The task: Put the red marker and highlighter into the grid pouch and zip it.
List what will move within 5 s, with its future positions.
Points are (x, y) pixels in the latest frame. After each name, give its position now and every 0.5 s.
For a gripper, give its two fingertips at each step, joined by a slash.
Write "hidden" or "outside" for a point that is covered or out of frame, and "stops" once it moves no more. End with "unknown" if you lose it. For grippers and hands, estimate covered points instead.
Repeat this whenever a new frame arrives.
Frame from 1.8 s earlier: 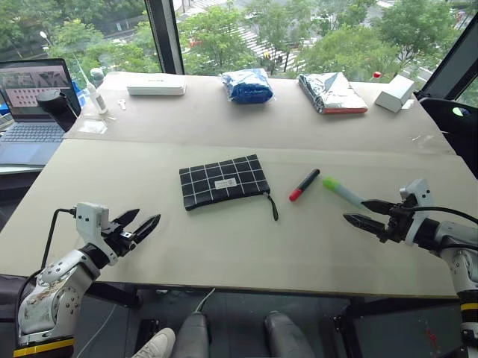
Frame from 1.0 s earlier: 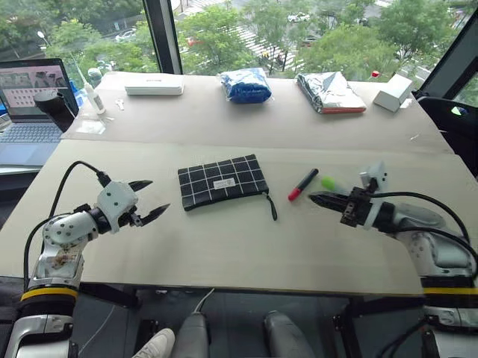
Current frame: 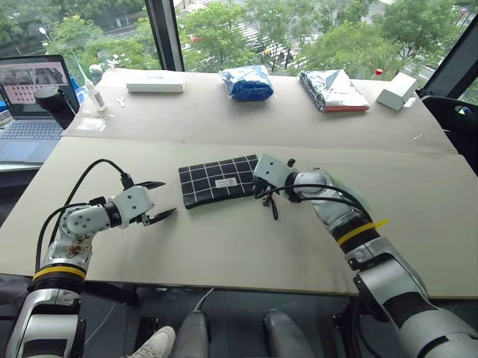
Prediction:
black grid pouch: (224, 182) (225, 181) (227, 181) (226, 180) (223, 176) (218, 169) (215, 163) (216, 163) (219, 163) (229, 173) (228, 168)
left gripper: (166, 183)/(177, 208) (179, 179)/(186, 206) (192, 175)/(198, 202) (203, 186)/(205, 199) (201, 189)/(203, 195) (199, 186)/(201, 190) (197, 183)/(200, 187) (199, 181)/(201, 185) (203, 181)/(205, 185) (208, 182)/(210, 186) (210, 178)/(213, 182)
right gripper: (252, 188)/(255, 183) (254, 190)/(257, 185) (254, 190)/(257, 186) (253, 190)/(256, 185) (246, 177)/(255, 168) (256, 163)/(271, 152) (258, 168)/(274, 157) (250, 177)/(266, 167) (253, 172)/(260, 168) (219, 194)/(223, 190) (197, 201)/(210, 188)

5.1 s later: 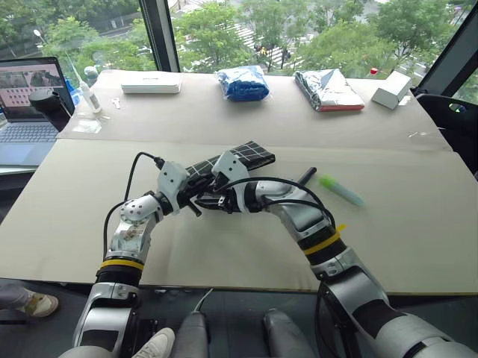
black grid pouch: (228, 166) (232, 164) (236, 160) (235, 160) (235, 160) (236, 161) (239, 160) (238, 163) (239, 166) (235, 159) (239, 166)
green highlighter: (344, 193) (344, 193) (344, 193) (346, 193) (349, 191) (327, 156) (288, 170) (288, 174) (272, 174) (252, 170) (249, 176)
left gripper: (211, 177)/(213, 181) (212, 178)/(214, 182) (216, 173)/(218, 177) (216, 173)/(218, 177) (215, 173)/(217, 177) (217, 172)/(219, 176) (219, 174)/(221, 178) (218, 176)/(220, 179) (220, 178)/(222, 182) (221, 180)/(223, 184) (223, 185)/(225, 189)
right gripper: (194, 201)/(209, 186) (291, 189)/(303, 172) (356, 196)/(376, 187) (344, 197)/(361, 190) (345, 196)/(358, 190) (326, 166)/(337, 157) (288, 179)/(296, 167) (288, 182)/(295, 170) (274, 181)/(281, 168) (252, 176)/(256, 164) (250, 183)/(254, 170)

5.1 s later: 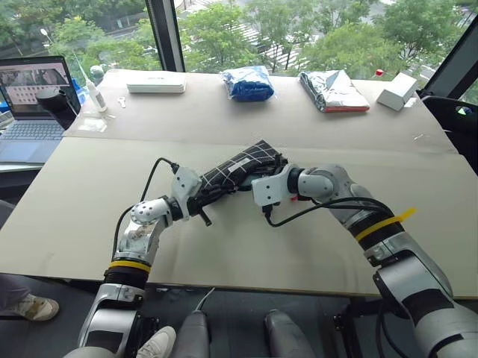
black grid pouch: (240, 169) (235, 181) (232, 167) stops
black marker with red cap: (304, 185) (304, 185) (304, 185) (304, 185) (304, 185) (304, 185) (304, 185) hidden hidden hidden (300, 153)
green highlighter: (249, 178) (239, 188) hidden hidden hidden hidden hidden hidden hidden hidden hidden
left gripper: (223, 186)/(226, 190) (222, 189)/(223, 193) (213, 175)/(215, 179) (215, 175)/(217, 179) stops
right gripper: (250, 185)/(255, 172) (233, 194)/(248, 177) (268, 177)/(275, 155) (289, 166)/(304, 157) (301, 172)/(323, 173) (299, 178)/(318, 180) (300, 184)/(314, 185) (301, 185)/(312, 186) (302, 185)/(310, 186) (305, 184)/(311, 185) (297, 157)/(303, 149)

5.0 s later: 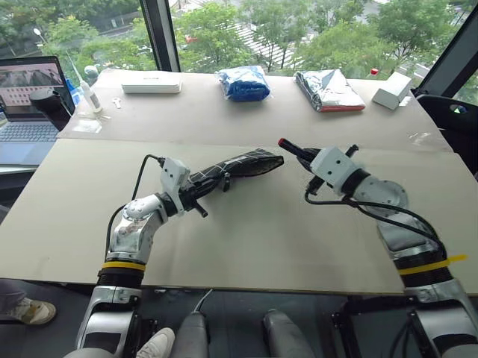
black grid pouch: (235, 167) (237, 167) (243, 170) (242, 177) (244, 175) (248, 173) (251, 176) (251, 175) (251, 175) (257, 179) (264, 183)
black marker with red cap: (300, 153) (283, 160) (279, 173) (258, 178) (254, 178) hidden hidden hidden hidden hidden hidden
left gripper: (217, 178)/(219, 182) (220, 178)/(222, 182) (223, 178)/(226, 182) (222, 183)/(224, 186) (226, 183)/(229, 186) (227, 182)/(230, 186) (228, 182)/(230, 186) (228, 182)/(230, 186) (228, 182)/(230, 186) (234, 186)/(236, 190) (240, 191)/(242, 195)
right gripper: (297, 157)/(303, 149) (283, 164)/(286, 156) (278, 176)/(281, 168) (249, 181)/(252, 173) (249, 184)/(261, 161) (250, 185)/(259, 166) (230, 197)/(239, 182) (228, 194)/(235, 186) (237, 189)/(240, 186) (275, 198)/(283, 191) (314, 208)/(325, 197)

